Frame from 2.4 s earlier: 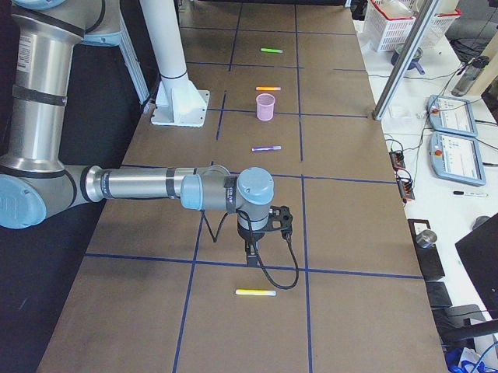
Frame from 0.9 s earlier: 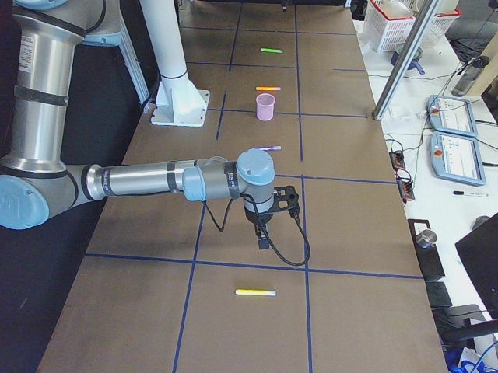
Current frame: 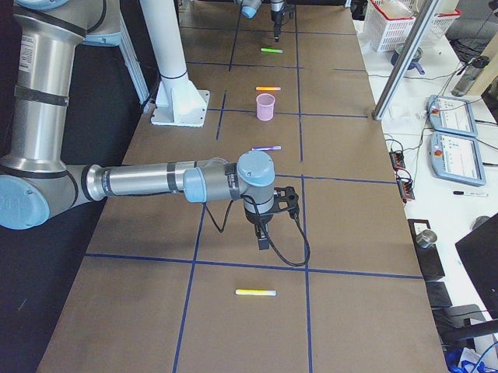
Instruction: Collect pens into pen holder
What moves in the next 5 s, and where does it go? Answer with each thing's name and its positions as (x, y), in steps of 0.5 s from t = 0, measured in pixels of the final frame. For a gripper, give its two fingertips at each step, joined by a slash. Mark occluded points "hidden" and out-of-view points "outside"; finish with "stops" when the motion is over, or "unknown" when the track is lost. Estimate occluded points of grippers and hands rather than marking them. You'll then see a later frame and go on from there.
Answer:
green highlighter pen: (272, 51) (272, 51) (272, 51) (275, 49) (280, 47) (285, 45) (286, 53) (283, 69) (277, 79) (275, 90) (273, 97)
robot's left gripper: (278, 36)/(276, 43) (276, 46)/(273, 53) (275, 50)/(274, 55) (276, 52)/(275, 53) (277, 51)/(276, 53) (287, 48)/(286, 49) (293, 51)/(292, 53) (288, 70)/(287, 71) (282, 80)/(281, 82) (283, 91)/(282, 93) (277, 97)/(276, 99)

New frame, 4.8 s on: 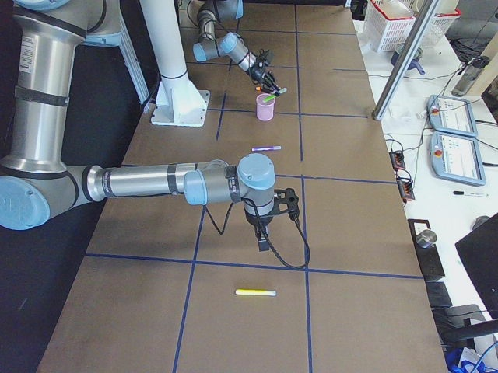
green highlighter pen: (275, 96) (272, 98) (268, 101) stops
yellow highlighter pen: (255, 292) (255, 292) (255, 292) (255, 292) (255, 292) (255, 292) (255, 292) (255, 292) (255, 292) (255, 292) (268, 267)
robot's left gripper: (280, 94)/(279, 97) (276, 98)/(275, 100) (276, 92)/(272, 102) (275, 81)/(270, 93) (275, 67)/(271, 77) (276, 60)/(272, 69) stops
robot's right gripper: (259, 220)/(263, 246) (259, 221)/(263, 246) (259, 221)/(263, 246) (259, 219)/(263, 245) (257, 224)/(261, 250) (265, 240)/(267, 266) (270, 262)/(271, 285) (266, 277)/(265, 295) (264, 282)/(264, 298) (264, 287)/(264, 296) (267, 284)/(268, 288)

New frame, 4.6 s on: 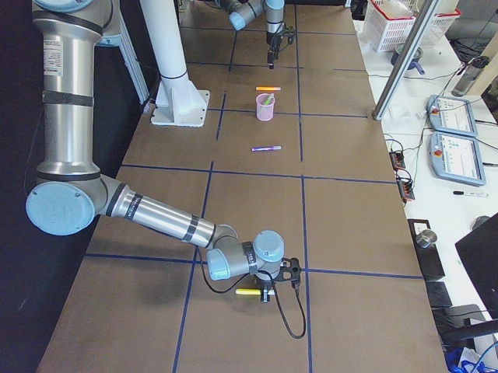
yellow highlighter pen: (255, 292) (271, 260) (288, 228) (301, 191) (305, 139) (298, 106) (282, 89) (276, 87) (273, 88) (270, 89) (268, 93)
robot's right gripper: (264, 288)/(264, 294) (270, 280)/(270, 284) (287, 243)/(288, 247) (311, 181)/(313, 184) (315, 125)/(317, 128) (306, 97)/(307, 100) (286, 83)/(287, 85) (271, 81)/(271, 83) (269, 84)/(270, 86) (272, 84)/(272, 87) (273, 87)/(274, 90)

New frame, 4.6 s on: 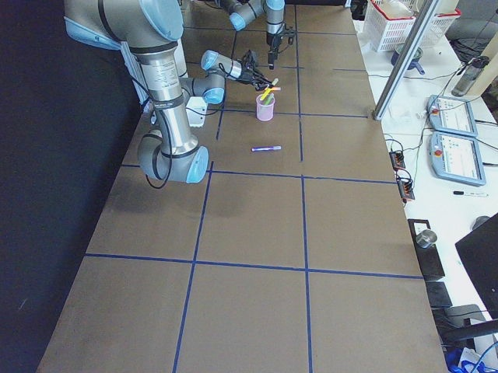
yellow highlighter pen: (269, 89) (268, 94) (267, 99) (266, 104) stops
robot's left gripper: (275, 61)/(271, 70) (275, 61)/(271, 70) (275, 61)/(271, 70) (271, 64)/(269, 74) (271, 71)/(269, 82) (272, 82)/(272, 90) (272, 84)/(272, 91) (272, 86)/(272, 92) (272, 88)/(272, 92) (272, 89)/(272, 91) (277, 83)/(277, 85)
robot's right gripper: (272, 85)/(273, 87) (273, 87)/(274, 90) (270, 79)/(273, 93) (273, 83)/(275, 98) (276, 96)/(277, 111) (280, 98)/(281, 114) stops

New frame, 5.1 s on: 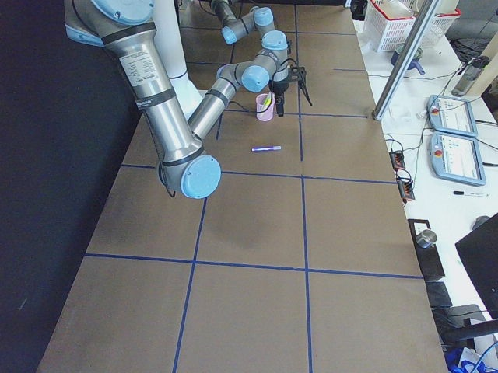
robot's left gripper: (278, 82)/(278, 83) (279, 82)/(278, 84) (275, 89)/(274, 91) (277, 95)/(276, 96) (277, 98)/(276, 100) (278, 96)/(273, 101) (279, 92)/(271, 99) (277, 81)/(272, 90) (273, 63)/(270, 72) (270, 56)/(268, 65) (270, 55)/(268, 64)
robot's right gripper: (280, 100)/(281, 116) (280, 100)/(281, 116) (280, 100)/(281, 116) (280, 100)/(281, 116) (280, 101)/(281, 117) (280, 101)/(281, 117) (280, 101)/(280, 117) (277, 103)/(278, 118) (272, 111)/(272, 125) (269, 126)/(271, 140) (273, 136)/(276, 148)

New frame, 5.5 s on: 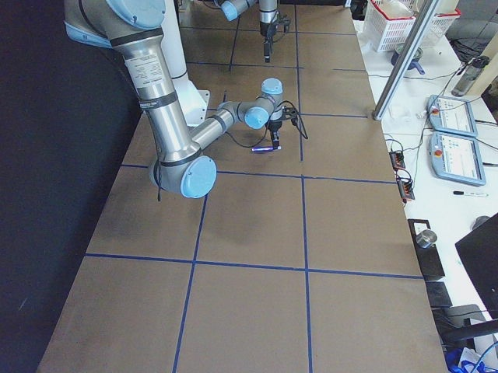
purple highlighter pen: (266, 148) (266, 148) (267, 145) (271, 135) (275, 124) (276, 115) (274, 108) (273, 100) (270, 99) (267, 103) (265, 106)
robot's right gripper: (273, 139)/(275, 149) (271, 142)/(273, 151) (271, 146)/(272, 151) (271, 148)/(271, 151) (276, 131)/(277, 134) (287, 103)/(287, 106) (283, 92)/(282, 95) (278, 91)/(277, 94) (277, 95)/(276, 98) (272, 94)/(271, 99) (270, 85)/(268, 99)

